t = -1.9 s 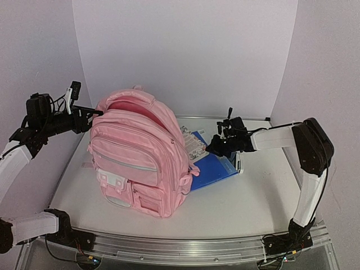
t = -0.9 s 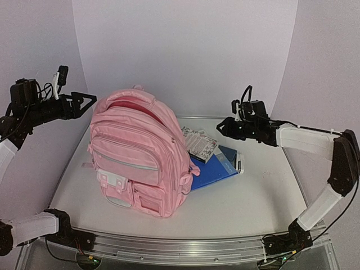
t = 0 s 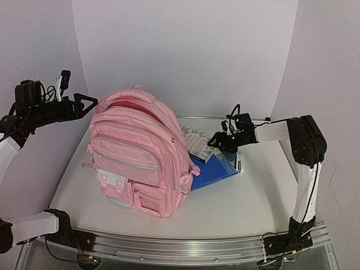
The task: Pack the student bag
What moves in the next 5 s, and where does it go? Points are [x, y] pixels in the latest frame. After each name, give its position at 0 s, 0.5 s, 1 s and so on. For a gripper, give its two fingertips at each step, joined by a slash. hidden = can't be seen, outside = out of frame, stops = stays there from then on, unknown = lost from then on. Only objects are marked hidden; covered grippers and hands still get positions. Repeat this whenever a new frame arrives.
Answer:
white floral book: [196, 144] [195, 143] [195, 142] [200, 137] [211, 128] [215, 115] [197, 84] [186, 76] [182, 91] [170, 110] [148, 135]
left gripper: [98, 101]/[97, 101] [97, 101]/[95, 101] [96, 103]/[95, 103] [96, 103]/[94, 103] [95, 102]/[93, 102] [94, 85]/[93, 85] [108, 88]/[106, 88] [113, 95]/[112, 95] [111, 109]/[110, 109] [110, 116]/[108, 115] [110, 116]/[108, 116]
right gripper: [207, 144]/[210, 145] [211, 142]/[214, 144] [210, 141]/[213, 142] [215, 134]/[217, 135] [225, 120]/[227, 120] [232, 103]/[234, 103] [225, 73]/[227, 73] [221, 63]/[222, 63] [217, 75]/[219, 75] [200, 92]/[202, 91] [166, 117]/[168, 115]

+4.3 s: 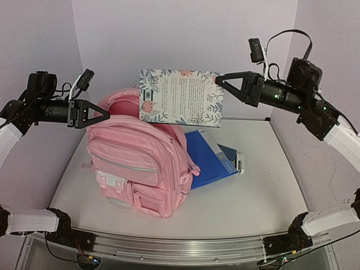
white floral book: [181, 98] [158, 123] [141, 143] hidden hidden hidden hidden hidden hidden hidden hidden
blue file folder: [201, 158] [201, 158] [201, 158] [201, 158] [201, 158] [201, 158] [201, 158] [200, 158] [200, 155] [201, 148] [209, 101]
right gripper: [215, 80]/[217, 80] [182, 105]/[184, 104] [154, 125]/[156, 123] [152, 127]/[160, 121] [175, 107]/[186, 99] [215, 106]/[218, 104] [224, 154]/[228, 152] [223, 164]/[227, 163] [224, 161]/[226, 162] [226, 150]/[228, 150] [240, 109]/[242, 110]

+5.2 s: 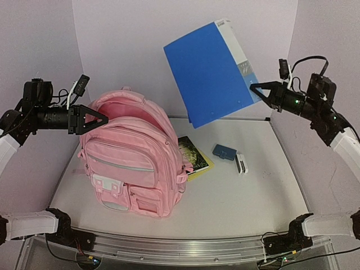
blue file folder: [211, 72] [170, 60] [153, 57] [147, 58] [138, 72] [131, 82] [129, 85] [129, 92] [128, 101] [126, 108] [124, 121]
left gripper: [109, 120]/[107, 119] [108, 120]/[106, 120] [107, 123]/[105, 122] [106, 124]/[104, 124] [107, 120]/[105, 119] [105, 112]/[104, 111] [101, 105]/[99, 105] [98, 107]/[96, 107] [98, 111]/[96, 111] [98, 115]/[96, 115] [94, 113]/[93, 113]
right gripper: [250, 87]/[251, 87] [225, 76]/[227, 76] [210, 67]/[212, 67] [200, 65]/[202, 65] [192, 80]/[194, 80] [185, 94]/[187, 94] [184, 100]/[185, 100] [180, 99]/[184, 96] [166, 100]/[173, 95] [156, 104]/[159, 103] [151, 118]/[154, 117]

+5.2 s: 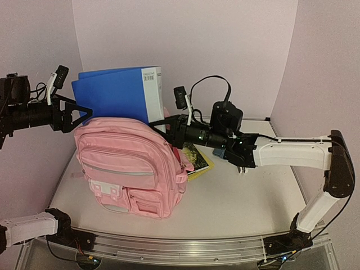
blue file folder: [123, 127] [128, 146] [127, 145] [126, 145] [127, 137] [128, 129] [130, 154] [132, 162] stops
left gripper: [93, 112]/[91, 112] [94, 109]/[92, 109] [94, 106]/[93, 106] [95, 104]/[93, 104] [96, 104]/[95, 104] [94, 99]/[92, 99] [93, 98]/[91, 98] [94, 99]/[93, 99] [97, 106]/[95, 106] [97, 119]/[96, 119] [97, 121]/[96, 121]
right gripper: [148, 124]/[152, 123] [150, 132]/[160, 124] [160, 114]/[170, 106] [150, 110]/[158, 105] [148, 101]/[152, 100] [155, 94]/[158, 94] [154, 123]/[157, 122] [156, 137]/[159, 136] [165, 145]/[175, 140] [186, 160]/[189, 159] [190, 170]/[192, 168]

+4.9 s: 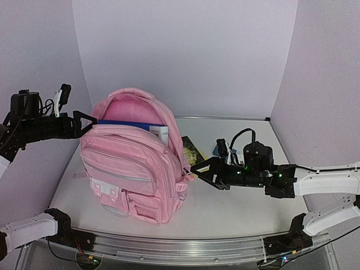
pink backpack: [134, 155] [134, 155] [134, 155] [133, 154] [133, 153] [137, 149] [140, 146] [138, 146] [139, 146] [140, 146] [142, 146]
left gripper: [97, 121]/[96, 121] [98, 121]/[96, 121] [98, 121]/[97, 121] [102, 117]/[100, 117] [106, 112]/[104, 113] [112, 107]/[110, 108] [118, 103]/[117, 103] [119, 100]/[116, 101] [105, 102]/[104, 102] [101, 107]/[100, 106] [105, 108]/[104, 108]
right gripper: [191, 169]/[193, 168] [185, 173]/[187, 172] [183, 180]/[185, 179] [172, 152]/[173, 151] [160, 124]/[162, 123] [163, 109]/[165, 108] [164, 99]/[166, 97] [135, 99]/[136, 98] [141, 101]/[143, 100] [143, 100]/[145, 99] [142, 96]/[144, 95]

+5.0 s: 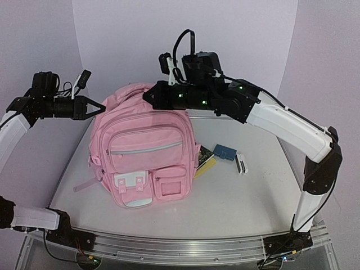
pink backpack: [142, 146] [151, 144] [154, 144] [155, 143] [155, 143] [154, 144] [154, 144] [155, 144] [155, 145] [155, 144] [160, 143]
left gripper: [106, 109]/[105, 108] [115, 104]/[113, 105] [115, 98]/[113, 98] [115, 94]/[113, 94] [125, 100]/[124, 98] [132, 104]/[132, 101] [129, 103]/[129, 101] [128, 103]/[128, 101] [128, 104]/[127, 103] [121, 110]/[121, 108] [104, 120]/[103, 118]
right gripper: [142, 96]/[144, 95] [128, 102]/[130, 101] [132, 100]/[134, 99] [151, 96]/[153, 94] [175, 97]/[177, 95] [172, 105]/[174, 103] [171, 109]/[173, 107] [172, 111]/[174, 109] [174, 113]/[176, 111] [180, 113]/[182, 111] [186, 112]/[188, 110]

